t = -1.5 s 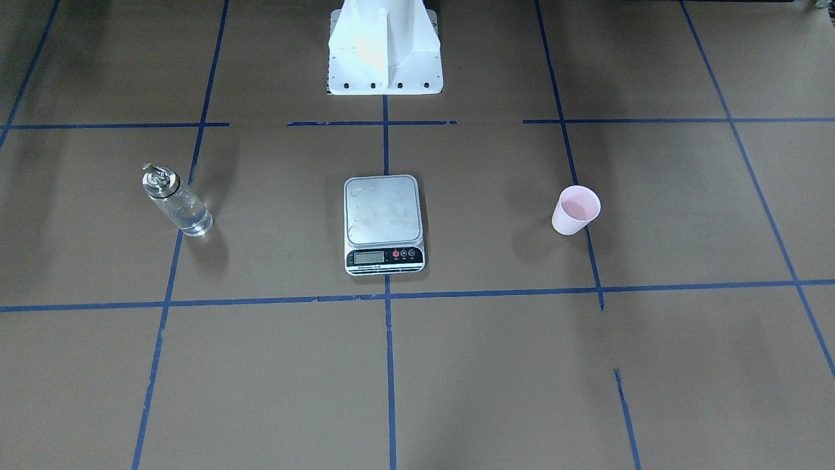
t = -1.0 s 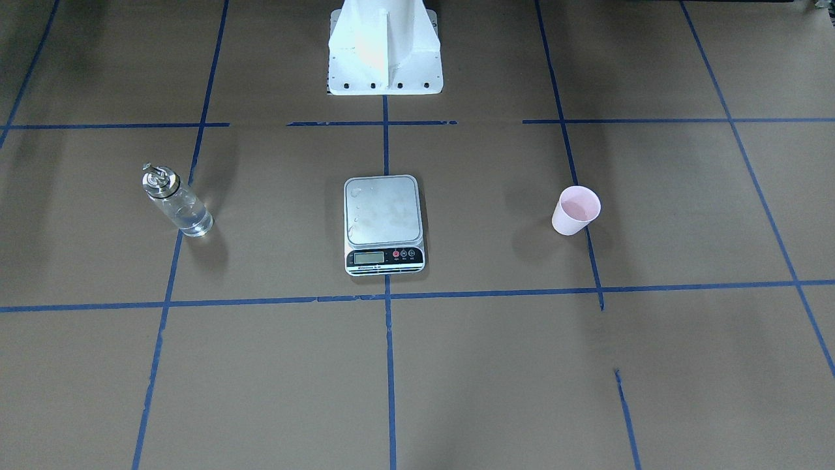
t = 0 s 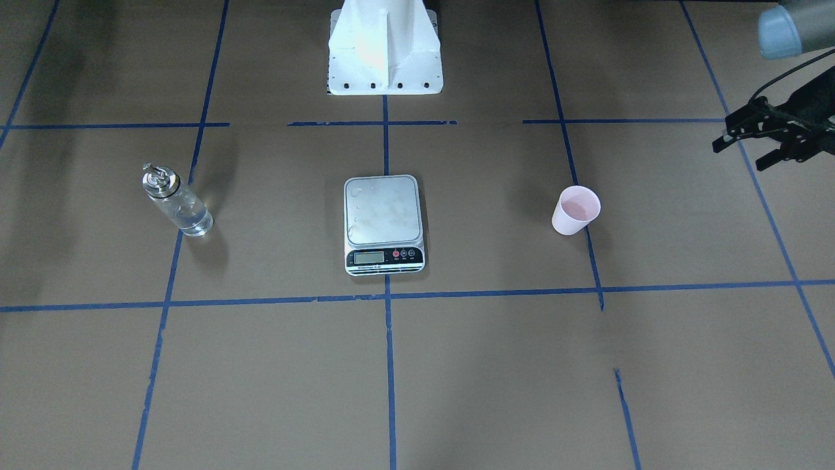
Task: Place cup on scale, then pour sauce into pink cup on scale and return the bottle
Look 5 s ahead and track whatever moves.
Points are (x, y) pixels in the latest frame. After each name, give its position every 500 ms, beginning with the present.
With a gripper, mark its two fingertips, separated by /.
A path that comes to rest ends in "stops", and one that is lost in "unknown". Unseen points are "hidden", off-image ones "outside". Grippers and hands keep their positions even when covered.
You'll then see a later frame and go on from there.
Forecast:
pink cup: (575, 210) (575, 210) (575, 210) (573, 208) (570, 206) (568, 204) (504, 205) (439, 207) (386, 208) (383, 205) (381, 202)
robot's left gripper: (755, 167)/(714, 150) (697, 186)/(656, 173) (636, 201)/(595, 190) (620, 206)/(582, 197) (607, 206)/(579, 200) (585, 201)/(584, 201) (516, 191)/(515, 192) (424, 195)/(423, 195) (404, 195)/(403, 195) (398, 191)/(397, 191) (400, 188)/(397, 189)

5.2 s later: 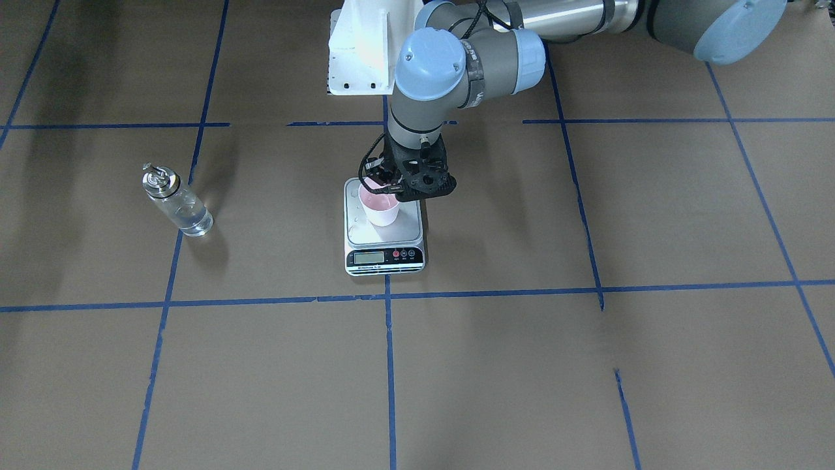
robot's left gripper: (403, 186)/(393, 188) (410, 150)/(385, 150) (416, 146)/(390, 145) (430, 159)/(404, 159) (495, 189)/(470, 188) (627, 202)/(599, 199) (701, 206)/(669, 201) (706, 205)/(672, 200) stops
robot's right gripper: outside (15, 174)/outside (140, 161)/(98, 182) (215, 149)/(174, 164) (229, 146)/(187, 156) (216, 155)/(172, 162) (201, 163)/(155, 167) (213, 169)/(167, 173) (213, 174)/(168, 178) (203, 184)/(157, 186) (200, 195)/(154, 196)

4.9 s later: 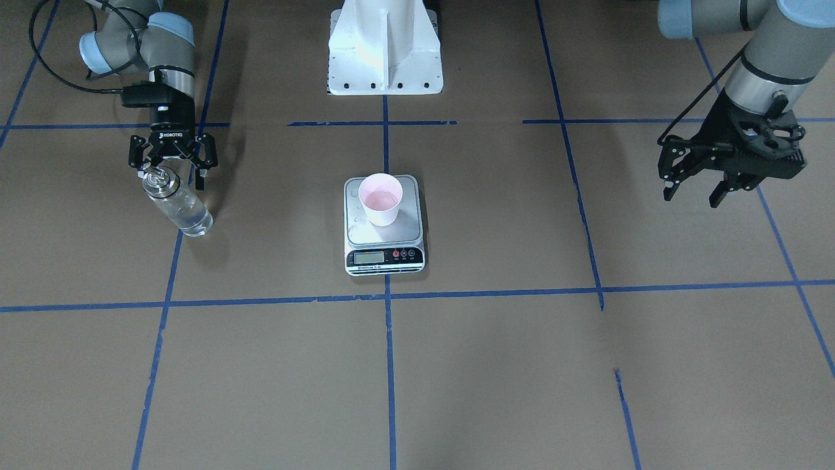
clear glass bottle with metal spout: (179, 201) (179, 201) (179, 201) (179, 201) (179, 201) (179, 201) (180, 201) (184, 197) (197, 191) (235, 183) (267, 183)
robot's right gripper: (199, 191)/(152, 193) (207, 199)/(161, 200) (206, 201)/(159, 202) (204, 206)/(157, 206) (209, 212)/(161, 212) (207, 218)/(159, 217) (204, 223)/(168, 223) (207, 223)/(171, 223) (221, 217)/(183, 217) (260, 208)/(221, 209) (294, 209)/(256, 207)

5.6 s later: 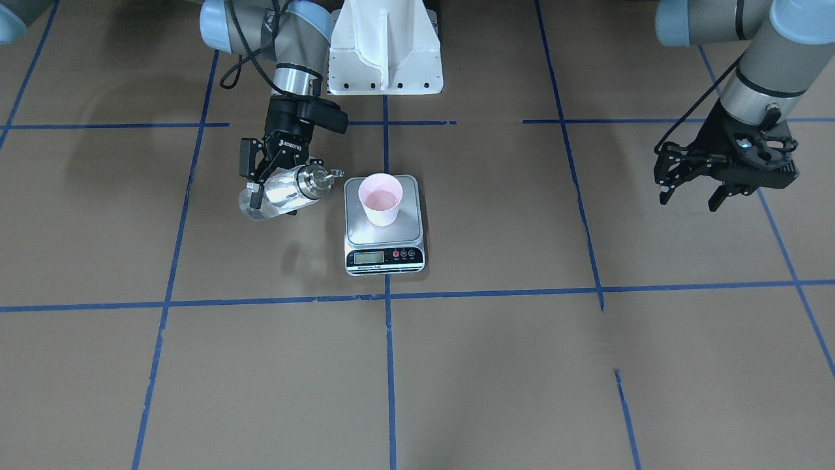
robot's right gripper: (289, 216)/(257, 211) (277, 218)/(251, 211) (280, 225)/(261, 216) (277, 225)/(265, 214) (272, 222)/(266, 209) (271, 219)/(270, 204) (273, 216)/(274, 200) (274, 214)/(275, 199) (271, 214)/(273, 198) (270, 213)/(272, 196) (264, 210)/(265, 193)

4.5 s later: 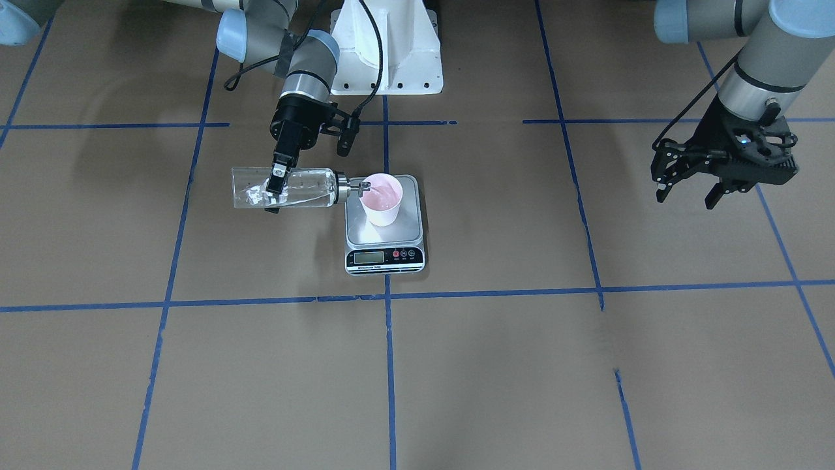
clear glass bottle with metal spout: (294, 188) (291, 185) (288, 183) (285, 180) (262, 177) (238, 174) (215, 170) (184, 186) (176, 195) stops
robot's right gripper: (270, 213)/(272, 196) (265, 210)/(266, 193) (262, 209)/(256, 192) (272, 208)/(255, 192) (298, 201)/(266, 190) (307, 188)/(270, 190) (247, 193)/(213, 197) (203, 213)/(170, 214) (197, 221)/(164, 221) stops

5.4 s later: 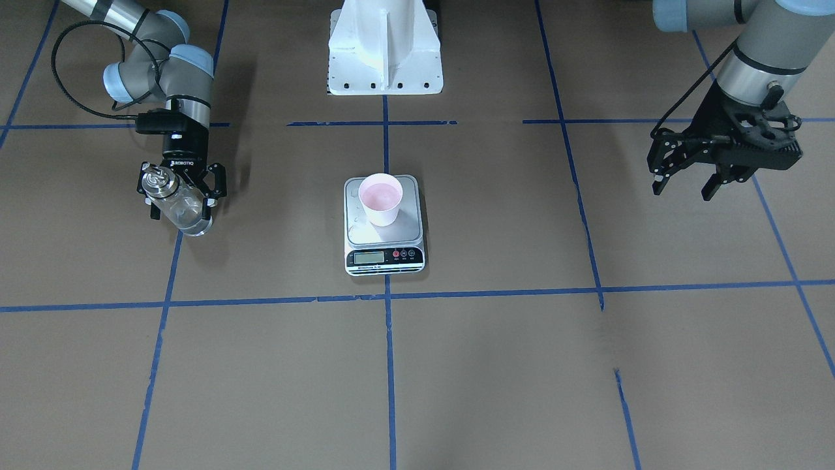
robot's left gripper: (702, 197)/(657, 191) (703, 193)/(657, 188) (703, 190)/(658, 185) (703, 190)/(657, 185) (702, 190)/(656, 185) (701, 191)/(655, 186) (700, 192)/(655, 187) (715, 201)/(669, 193) (808, 223)/(762, 210) outside outside
robot's right gripper: (203, 222)/(159, 221) (207, 217)/(160, 217) (218, 204)/(172, 205) (213, 189)/(168, 192) (163, 175)/(120, 182) (136, 175)/(91, 185) (95, 216)/(45, 225) (11, 269)/outside outside outside outside

